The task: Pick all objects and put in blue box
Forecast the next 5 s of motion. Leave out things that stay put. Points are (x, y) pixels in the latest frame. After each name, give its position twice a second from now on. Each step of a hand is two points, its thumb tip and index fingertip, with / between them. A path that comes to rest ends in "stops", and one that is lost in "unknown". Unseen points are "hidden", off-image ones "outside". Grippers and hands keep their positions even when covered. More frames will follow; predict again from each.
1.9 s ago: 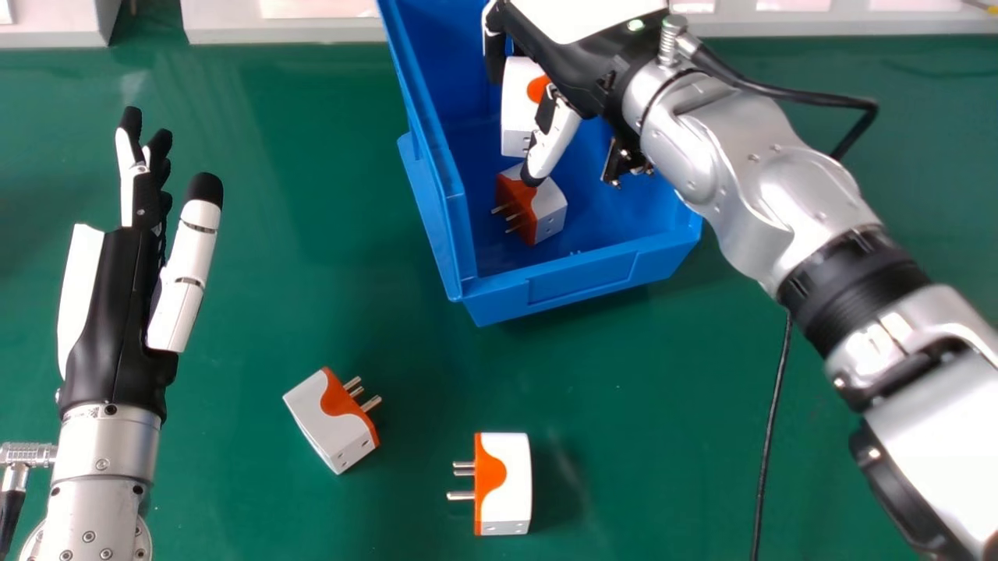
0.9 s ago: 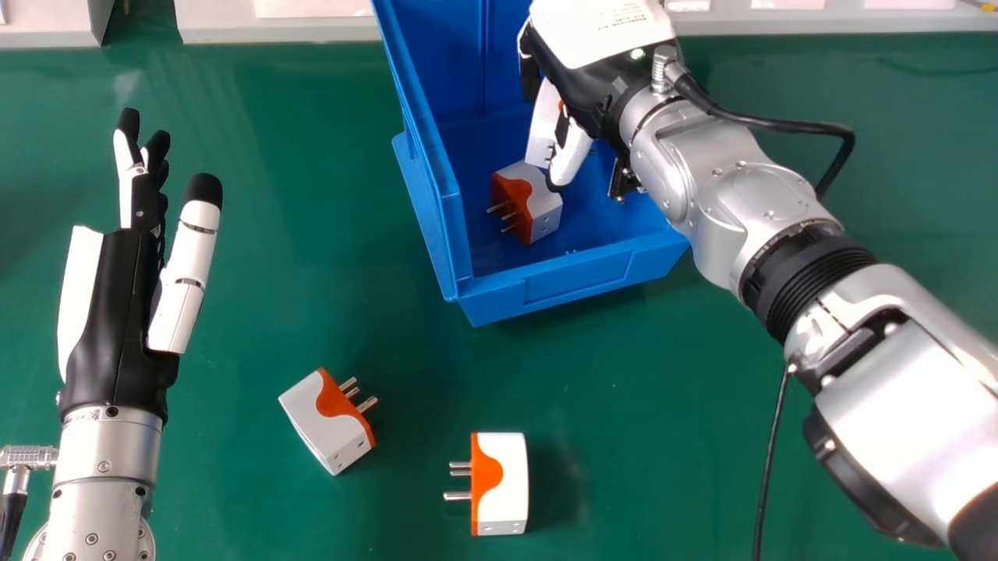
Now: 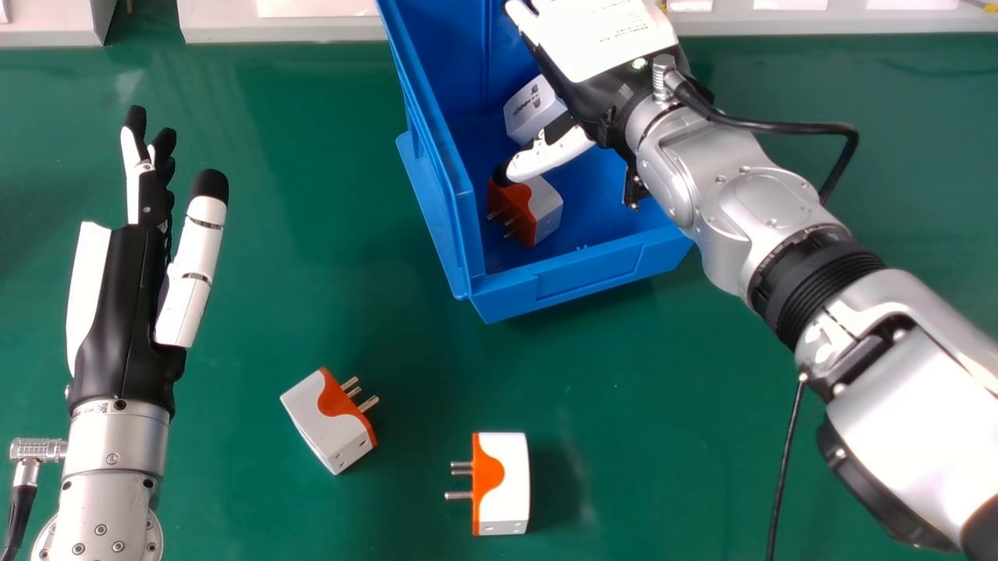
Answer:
left robot hand: (212, 176)/(137, 111) (220, 176)/(145, 109) (221, 181)/(148, 117) (234, 184)/(159, 117) (229, 193)/(154, 125) (225, 200)/(149, 132) (225, 202)/(150, 135) (226, 199)/(151, 132) (226, 196)/(150, 128) stops
right robot hand: (499, 178)/(502, 3) (493, 145)/(522, 0) (564, 243)/(605, 0) (572, 450)/(603, 204) (537, 529)/(519, 354) (506, 559)/(455, 440) (500, 559)/(436, 443) (493, 559)/(435, 425) (479, 556)/(439, 409) (474, 551)/(451, 400) (477, 556)/(454, 407)

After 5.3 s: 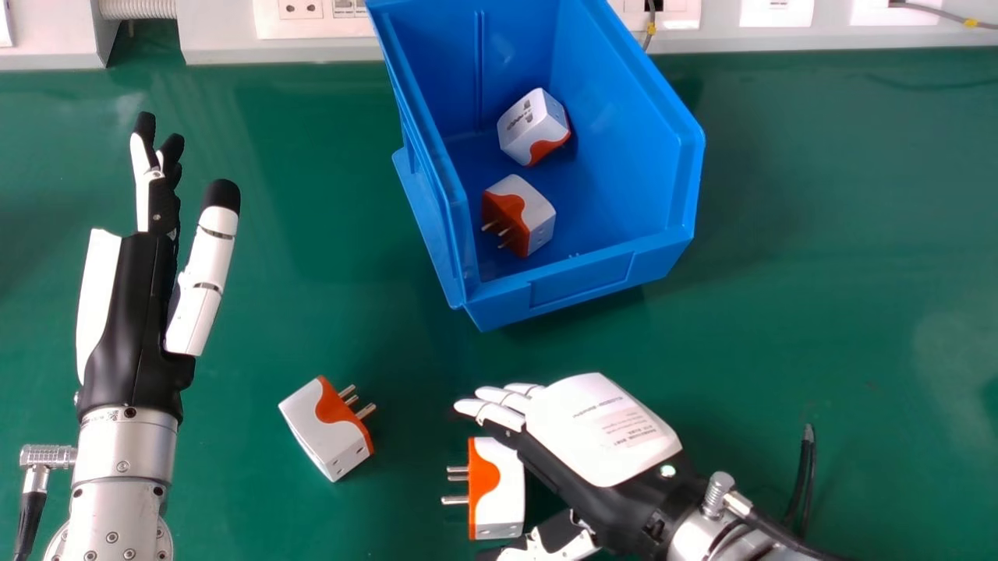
white and orange plug adapter: (493, 488) (491, 484) (489, 481) (487, 480) (487, 481) (488, 483) (485, 472) (483, 466) (482, 453) (489, 440) (499, 435)
left robot hand: (225, 185)/(147, 118) (223, 184)/(145, 116) (223, 183)/(145, 114) (223, 177)/(145, 109) (223, 173)/(145, 106) (223, 170)/(145, 103) (221, 167)/(143, 98) (221, 164)/(143, 95) (220, 161)/(141, 93) stops
right robot hand: (479, 559)/(454, 411) (479, 548)/(447, 401) (477, 542)/(439, 396) (489, 551)/(440, 411) (499, 557)/(443, 423) (502, 552)/(443, 427) (488, 531)/(434, 410) (488, 525)/(430, 402) (487, 514)/(434, 404) (498, 507)/(449, 405) (509, 508)/(463, 402)

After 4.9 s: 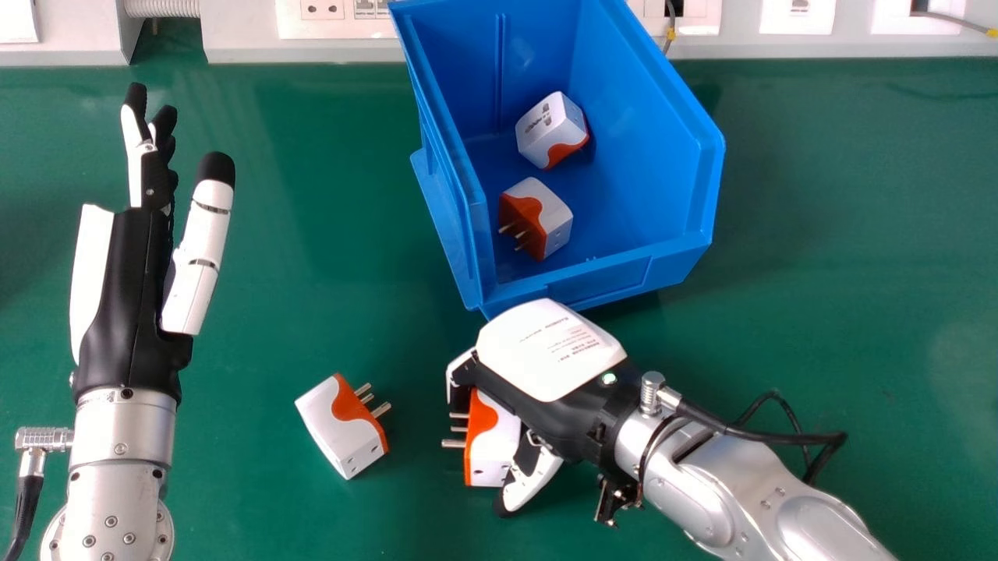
white and orange plug adapter: (552, 131) (548, 129) (544, 128) (540, 126) (544, 125) (546, 120) (546, 117) (548, 115) (548, 110) (544, 101) (542, 96)
white and orange plug adapter: (491, 438) (531, 424) (571, 410) (611, 396) (605, 268) (582, 150) (564, 94) (567, 120) (565, 139) (556, 149) (550, 155)
blue plastic bin: (554, 157) (549, 156) (544, 154) (540, 153) (543, 151) (544, 148) (544, 145) (546, 144) (550, 142) (556, 139) (559, 138)
left robot hand: (218, 157)/(137, 89) (219, 159)/(139, 91) (219, 161)/(140, 94) (220, 162)/(142, 97) (221, 170)/(143, 103) (223, 176)/(145, 109) (225, 185)/(148, 115) (227, 196)/(149, 126) (231, 205)/(152, 136) (236, 212)/(157, 143) (241, 214)/(164, 146)
right robot hand: (502, 510)/(455, 405) (534, 501)/(495, 387) (567, 493)/(534, 370) (599, 485)/(574, 352) (588, 354)/(574, 228) (568, 229)/(555, 112) (558, 165)/(546, 56) (566, 189)/(553, 81) (560, 194)/(556, 77) (533, 173)/(555, 29) (529, 163)/(575, 0)

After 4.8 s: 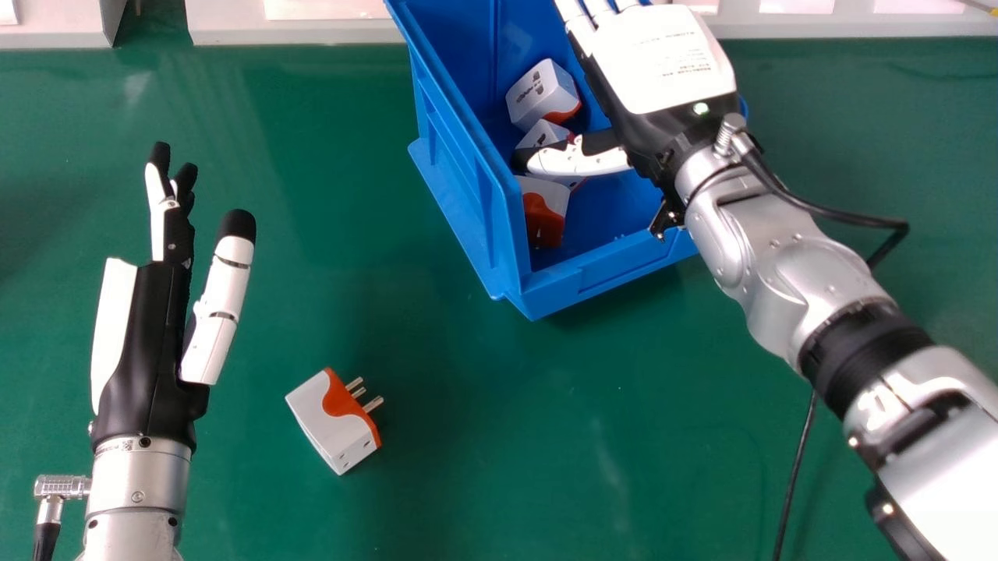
left robot hand: (239, 217)/(161, 148) (246, 211)/(168, 142) (249, 204)/(173, 136) (230, 200)/(151, 134) (215, 196)/(134, 132) (216, 196)/(134, 131) (217, 195)/(134, 130) (212, 191)/(128, 124) (212, 190)/(128, 124) (213, 187)/(128, 122) (218, 183)/(131, 118)
right robot hand: (516, 161)/(554, 0) (549, 167)/(608, 0) (575, 192)/(663, 0) (517, 348)/(557, 123) (461, 476)/(457, 230) (419, 492)/(381, 274) (378, 509)/(305, 318) (377, 516)/(280, 353) (371, 499)/(271, 348) (363, 491)/(266, 345) (364, 492)/(260, 355)

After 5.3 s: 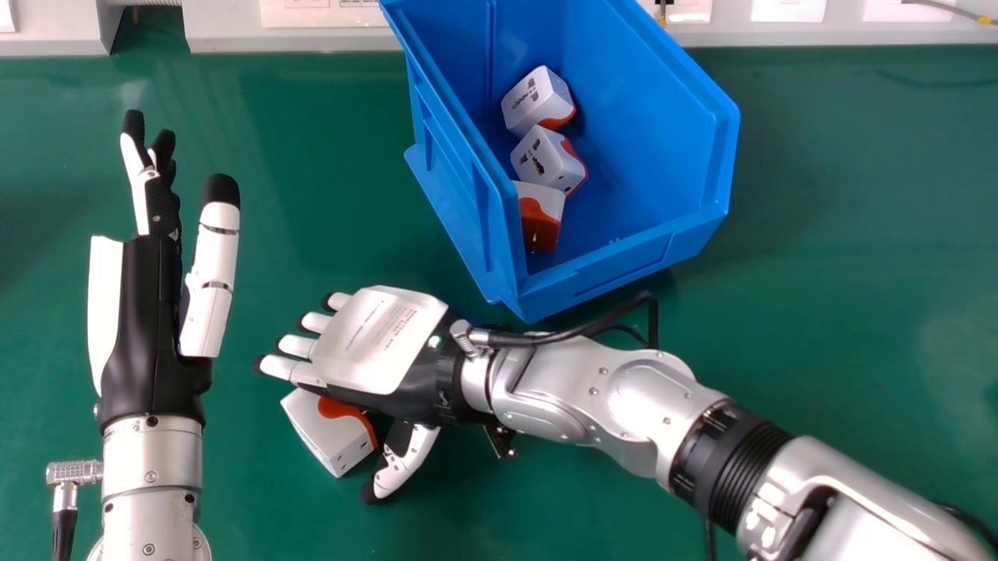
white and orange plug adapter: (329, 422) (323, 418) (322, 419) (329, 419) (347, 419) (359, 421) (379, 431) (430, 422) (526, 366) (624, 276) (633, 161)
right robot hand: (368, 496)/(257, 365) (356, 488)/(251, 362) (352, 483)/(258, 370) (356, 478)/(274, 389) (376, 477)/(302, 416) (392, 486)/(315, 415) (405, 502)/(332, 420) (443, 505)/(378, 400) (523, 457)/(474, 331) (606, 367)/(575, 234) (607, 248)/(589, 119)

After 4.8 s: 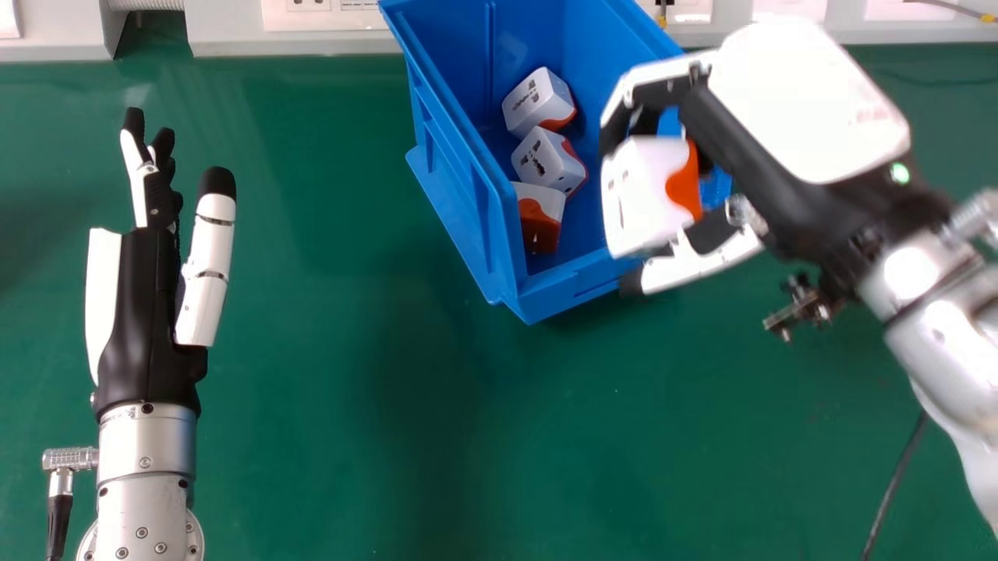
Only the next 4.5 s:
white and orange plug adapter: (549, 162) (549, 157) (551, 155) (552, 154) (552, 154) (560, 153) (568, 151) (567, 151) stops
white and orange plug adapter: (653, 195) (603, 111) (585, 74) (574, 77) (564, 89) (527, 115) (491, 129) (486, 121) (483, 127) (487, 129)
left robot hand: (218, 173)/(134, 114) (217, 176)/(134, 114) (217, 179)/(133, 116) (220, 178)/(135, 116) (223, 177)/(138, 116) (228, 174)/(142, 114) (241, 170)/(154, 110) (255, 169)/(172, 107) (254, 170)/(172, 108) (228, 185)/(148, 120)
right robot hand: (625, 285)/(608, 151) (580, 192)/(561, 72) (567, 151)/(544, 43) (558, 149)/(535, 46) (550, 156)/(528, 58) (535, 160)/(516, 31) (524, 157)/(513, 0) (539, 155)/(577, 0) (613, 219)/(744, 22) (646, 290)/(786, 112)

